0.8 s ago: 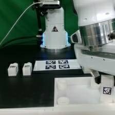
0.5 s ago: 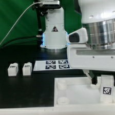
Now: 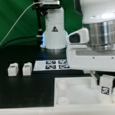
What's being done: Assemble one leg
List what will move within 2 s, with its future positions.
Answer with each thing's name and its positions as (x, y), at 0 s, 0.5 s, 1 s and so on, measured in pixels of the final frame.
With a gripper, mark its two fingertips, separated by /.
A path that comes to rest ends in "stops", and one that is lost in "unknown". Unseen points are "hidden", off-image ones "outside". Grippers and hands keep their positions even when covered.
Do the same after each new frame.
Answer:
white square tabletop: (81, 92) (81, 91) (81, 89) (81, 89) (80, 91)
robot gripper: (98, 85)/(114, 87) (99, 83)/(110, 89) (103, 82)/(108, 90) (104, 79)/(108, 88) (104, 74)/(109, 85)

